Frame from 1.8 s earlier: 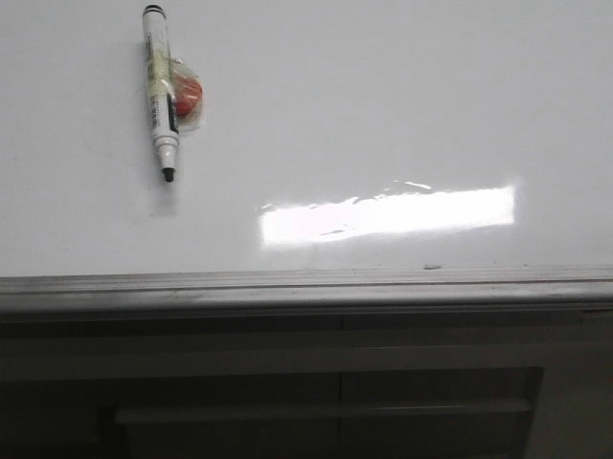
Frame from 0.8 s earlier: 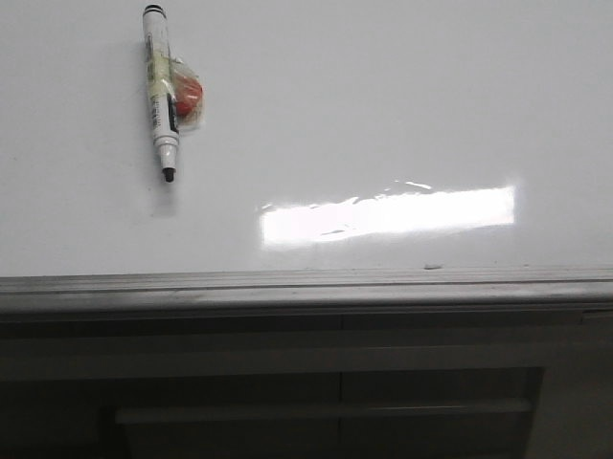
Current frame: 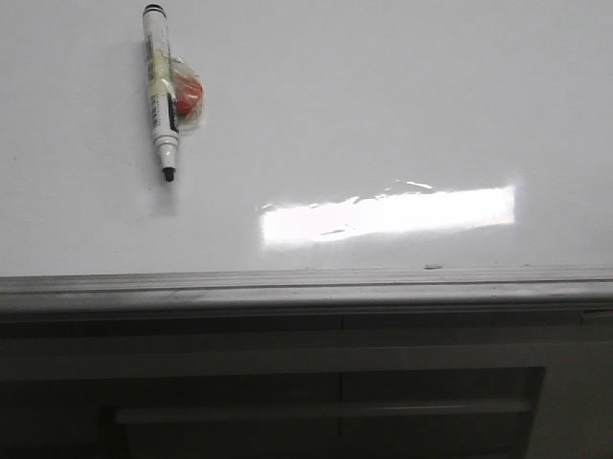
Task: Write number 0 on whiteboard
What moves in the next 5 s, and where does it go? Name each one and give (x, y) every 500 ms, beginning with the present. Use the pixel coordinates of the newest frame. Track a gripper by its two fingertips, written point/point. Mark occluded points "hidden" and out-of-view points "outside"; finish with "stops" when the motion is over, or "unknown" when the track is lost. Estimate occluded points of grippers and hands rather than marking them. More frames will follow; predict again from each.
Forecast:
white marker with taped red magnet: (167, 92) (167, 92) (167, 92) (167, 92) (176, 91) (211, 91) (258, 86) (297, 69) (296, 52) (293, 31) (289, 38)
left gripper: outside outside outside outside (193, 145)/(151, 159) (209, 165)/(181, 165) (222, 186)/(205, 169) (230, 186)/(228, 155) (229, 171)/(227, 139) (224, 154)/(223, 120) (220, 161)/(219, 126)

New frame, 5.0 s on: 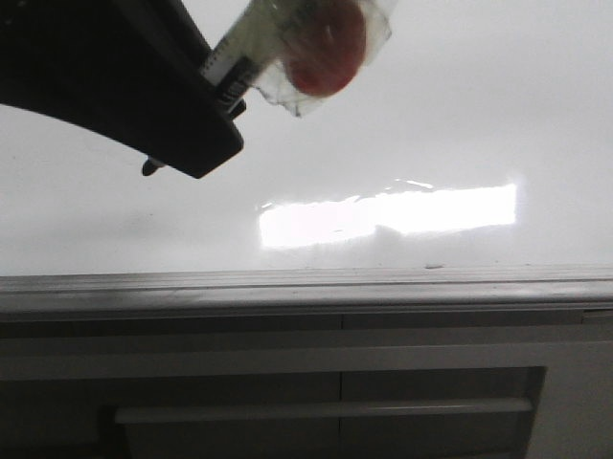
white marker with taped red magnet: (289, 38) (289, 48) (464, 0) (466, 6) (467, 12) (450, 39) (480, 75) (519, 95) (506, 51) (457, 19) (382, 11)
left gripper: (220, 161)/(218, 126) (248, 150)/(228, 113) outside outside outside outside outside outside outside outside outside
right gripper: outside outside outside outside (469, 0)/(479, 0) (446, 19)/(458, 17) (478, 51)/(491, 49) (521, 69)/(534, 68) (509, 28)/(522, 27) (474, 3)/(488, 0) outside

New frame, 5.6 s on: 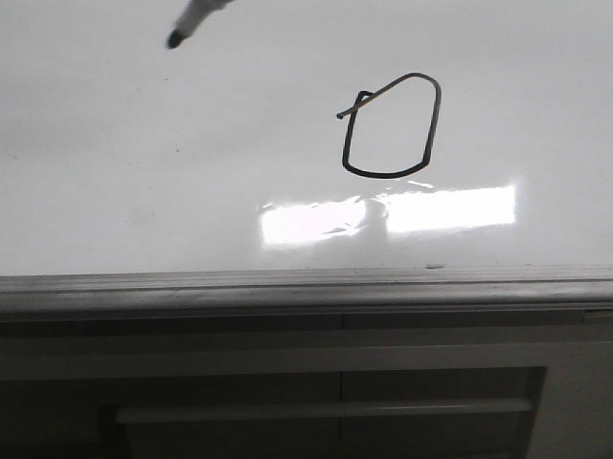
white marker with taped red magnet: (292, 0) hidden hidden hidden (144, 0) (147, 25) (159, 47) (160, 59) (169, 84) (175, 86) (175, 86)
left gripper: outside (8, 8)/(45, 3) (43, 36)/(67, 24) (63, 59)/(84, 43) (153, 5)/(139, 0) (173, 73)/(151, 81) (197, 119)/(170, 135) (195, 127)/(171, 143) (203, 125)/(169, 146) (231, 94)/(144, 141) outside

